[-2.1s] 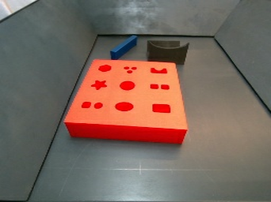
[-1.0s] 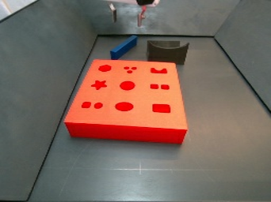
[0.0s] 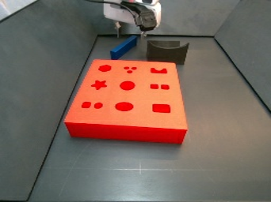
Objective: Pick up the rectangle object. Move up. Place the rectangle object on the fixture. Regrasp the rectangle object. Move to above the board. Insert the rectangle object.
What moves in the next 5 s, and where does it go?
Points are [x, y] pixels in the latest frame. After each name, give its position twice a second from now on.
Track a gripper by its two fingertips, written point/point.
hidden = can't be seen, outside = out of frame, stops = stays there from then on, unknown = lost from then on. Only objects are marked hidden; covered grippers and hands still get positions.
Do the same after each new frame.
blue rectangular block: [124, 47] [124, 47] [123, 47] [122, 47] [121, 46] [122, 47] [121, 37] [121, 25] [119, 10] [124, 4] [140, 13]
gripper: [141, 42]/[122, 38] [140, 44]/[121, 40] [139, 46]/[120, 42] [134, 46]/[125, 44] [133, 45]/[124, 43] [134, 46]/[125, 44] [134, 34]/[124, 33] [134, 25]/[125, 24] [134, 10]/[124, 9] outside [148, 13]/[135, 13]

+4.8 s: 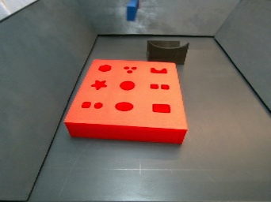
blue rectangular block: [133, 8] [151, 20] [164, 23] [171, 7] [171, 1] [171, 6] [171, 20] [170, 37] [169, 40] stops
gripper: [143, 9]/[130, 8] [156, 19]/[143, 19] [170, 25]/[157, 26] [178, 9]/[165, 10] [176, 3]/[163, 3] [174, 15]/[162, 15] [172, 35]/[161, 35] [172, 50]/[161, 50] [180, 45]/[156, 44] [183, 28]/[158, 28] [190, 13]/[163, 12]

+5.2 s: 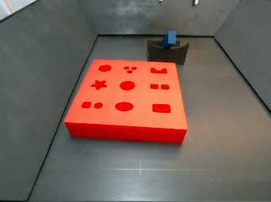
blue rectangular block: [168, 41] [168, 41] [168, 41] [168, 41] [168, 41] [168, 41] [168, 41] [168, 41] [168, 41] hidden [183, 20]
gripper: [195, 4]/[165, 2] outside outside outside outside outside outside [188, 16]/[159, 16] [185, 36]/[158, 37] [177, 47]/[165, 47] [190, 31]/[177, 31]

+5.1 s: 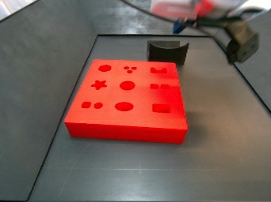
blue rectangular block: [183, 20] hidden hidden hidden hidden [126, 1] [125, 6] [126, 22] [132, 43] [136, 51] [139, 49]
gripper: [194, 26]/[180, 25] outside outside outside outside outside outside [137, 1]/outside [142, 36]/[124, 30] [139, 47]/[126, 39] [140, 44]/[131, 36]

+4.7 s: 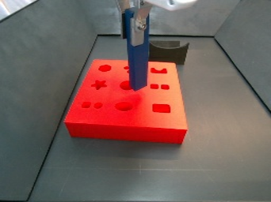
blue rectangular block: [138, 51] [139, 48] [141, 44] [155, 50] [168, 53] [175, 61] [174, 65] [171, 69] [178, 70] [181, 66] [179, 67]
gripper: [141, 45]/[128, 38] [140, 45]/[133, 36] [143, 40]/[138, 30] [150, 43]/[147, 33] [166, 49]/[162, 39] [171, 57]/[167, 46] [171, 62]/[168, 51] [167, 65]/[164, 54] [178, 64]/[173, 53] [179, 63]/[175, 52] [180, 60]/[175, 49]

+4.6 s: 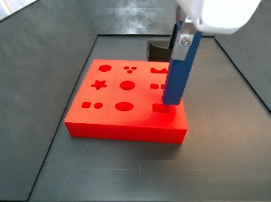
blue rectangular block: [181, 65] [179, 67] [177, 69] [174, 72] [172, 73] [171, 73] [169, 74] stops
gripper: [180, 61]/[175, 50] [179, 63]/[175, 51] [177, 65]/[173, 53] [174, 68]/[170, 56] [171, 70]/[169, 58] [168, 71]/[167, 59] [167, 69]/[167, 57] stops

